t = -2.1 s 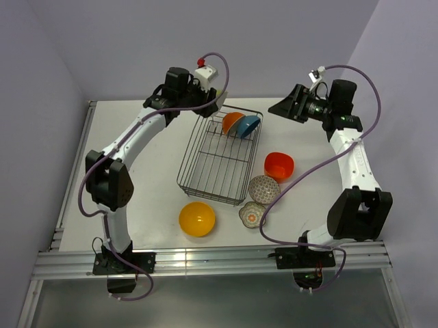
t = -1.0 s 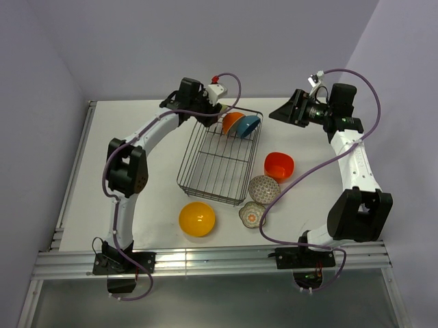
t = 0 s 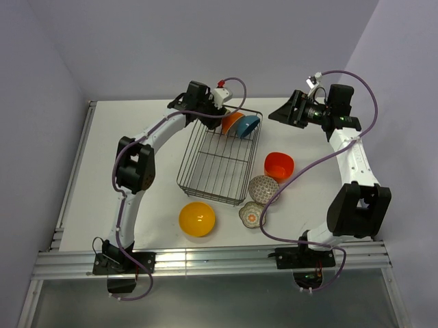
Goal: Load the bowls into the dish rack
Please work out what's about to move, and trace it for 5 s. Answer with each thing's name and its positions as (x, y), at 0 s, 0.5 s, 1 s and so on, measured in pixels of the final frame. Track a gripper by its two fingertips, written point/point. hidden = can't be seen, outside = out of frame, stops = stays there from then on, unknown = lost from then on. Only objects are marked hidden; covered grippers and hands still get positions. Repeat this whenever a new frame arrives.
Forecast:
red-orange square bowl: (279, 167) (279, 167) (279, 167) (279, 167) (279, 167) (279, 167) (277, 158) (269, 122) (250, 119) (238, 121) (238, 121)
robot's left gripper: (212, 116)/(220, 124) (210, 114)/(220, 125) (206, 105)/(219, 119) (178, 82)/(199, 97) (176, 124)/(195, 132) (180, 125)/(198, 132) (181, 125)/(199, 132) (193, 114)/(208, 118) (217, 122)/(230, 119) (222, 122)/(234, 120) (222, 123)/(235, 121)
robot's right gripper: (269, 116)/(280, 119) (269, 116)/(279, 120) (271, 115)/(282, 118) (278, 132)/(296, 134) (281, 157)/(299, 160) (281, 168)/(291, 171) (286, 163)/(286, 163) (280, 123)/(280, 123) (250, 119)/(250, 119) (245, 120)/(245, 120) (245, 119)/(245, 119)

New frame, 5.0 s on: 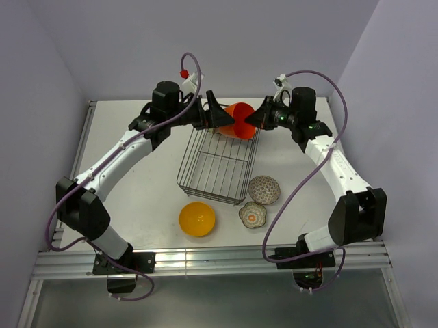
red-orange square bowl: (238, 121) (238, 122) (236, 127) (214, 134) (209, 140) (212, 142) (212, 145) (210, 147) (209, 151) (209, 153) (209, 158)
robot's left gripper: (222, 123)/(235, 121) (224, 124)/(236, 122) (222, 127)/(235, 126) (202, 126)/(218, 132) (197, 134)/(209, 151) (206, 137)/(211, 157) (205, 139)/(208, 159) (206, 141)/(207, 161) (205, 145)/(205, 164) (204, 146)/(205, 165) (204, 149)/(203, 172)
robot's right gripper: (245, 119)/(245, 119) (246, 120)/(246, 120) (235, 122)/(249, 121) (255, 119)/(271, 120) (264, 120)/(279, 123) (264, 122)/(280, 124) (265, 122)/(280, 124) stops

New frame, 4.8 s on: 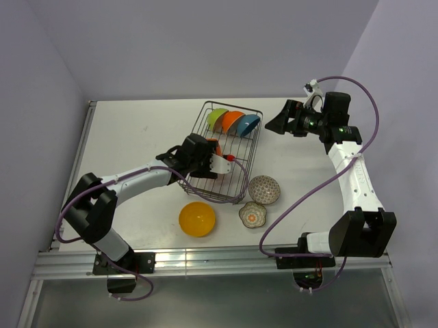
red-orange square bowl: (209, 153) (209, 162) (209, 164) (208, 164) (207, 161) stops
robot's left gripper: (204, 145)/(204, 166) (203, 153)/(202, 176) (216, 137)/(219, 149) (223, 166)/(223, 168) (216, 165)/(219, 168) (210, 160)/(216, 168) (191, 145)/(203, 152) (188, 157)/(197, 161) (197, 162)/(203, 166) (189, 137)/(207, 149) (188, 134)/(204, 149)
robot's right gripper: (266, 125)/(282, 127) (267, 125)/(282, 127) (267, 126)/(282, 128) (258, 139)/(268, 139) (250, 150)/(259, 151) (249, 152)/(259, 152) (236, 163)/(242, 161) (238, 172)/(244, 169) (239, 171)/(246, 167) (251, 137)/(269, 130) (269, 174)/(286, 167)

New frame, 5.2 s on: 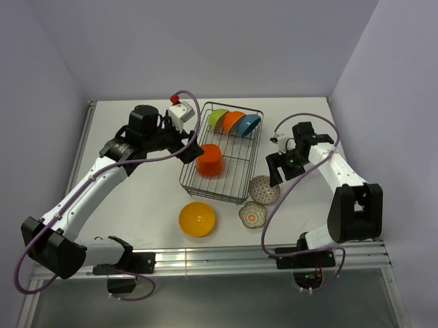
round brown patterned bowl: (264, 190) (265, 189) (267, 181) (270, 142) (247, 133) (238, 132) (237, 132) (237, 133) (237, 135) (224, 137) (216, 143)
robot's left gripper: (189, 136)/(204, 151) (189, 143)/(202, 155) (189, 146)/(203, 159) (199, 137)/(212, 148) (215, 131)/(224, 133) (223, 136)/(231, 134) (226, 136)/(233, 134) (226, 135)/(234, 134) (225, 137)/(233, 135) (213, 140)/(221, 136) (206, 147)/(216, 143)
robot's right gripper: (271, 185)/(286, 179) (271, 187)/(279, 184) (279, 184)/(279, 184) (282, 140)/(282, 140) (248, 130)/(249, 130) (243, 129)/(243, 129) (242, 130)/(242, 130) (242, 130)/(242, 130) (238, 131)/(242, 129) (235, 135)/(245, 131) (244, 132)/(256, 131)

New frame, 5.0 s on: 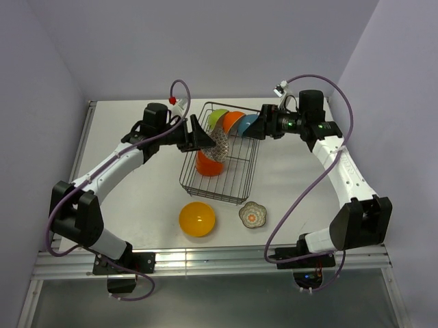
round brown patterned bowl: (215, 143) (211, 147) (215, 147) (224, 148) (231, 150) (235, 157) (238, 162) (238, 166) (238, 166) (238, 168) (236, 170)
robot's left gripper: (205, 147)/(215, 144) (201, 149)/(213, 148) (206, 144)/(218, 148) (215, 144)/(224, 156) (225, 143)/(231, 159) (228, 150)/(228, 168) (234, 154)/(231, 173) (235, 158)/(231, 175) (237, 155)/(232, 172) (238, 154)/(231, 176) (239, 159)/(234, 174)
robot's right gripper: (244, 133)/(257, 131) (247, 143)/(259, 144) (250, 151)/(258, 153) (249, 157)/(256, 158) stops

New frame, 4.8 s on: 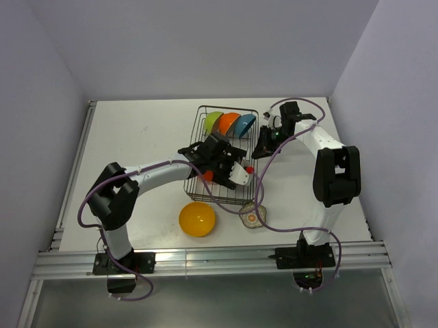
yellow bowl: (197, 219) (197, 219) (197, 219) (197, 219) (197, 219) (197, 219) (197, 219) (198, 218) (201, 216) (203, 214) (217, 202)
robot's left gripper: (239, 156)/(232, 178) (238, 165)/(236, 173) (243, 174)/(242, 179) (242, 177)/(241, 180) (243, 166)/(242, 180) (230, 142)/(233, 164) (180, 170)/(183, 193) (186, 209)/(177, 228) (191, 221)/(182, 233) (194, 224)/(194, 224) (206, 220)/(206, 220)
robot's right gripper: (252, 157)/(254, 158) (252, 157)/(254, 158) (252, 157)/(254, 158) (252, 156)/(254, 156) (252, 155)/(254, 156) (249, 151)/(256, 153) (246, 141)/(260, 143) (249, 138)/(264, 138) (251, 139)/(266, 139) (254, 139)/(270, 139) (256, 135)/(269, 136)

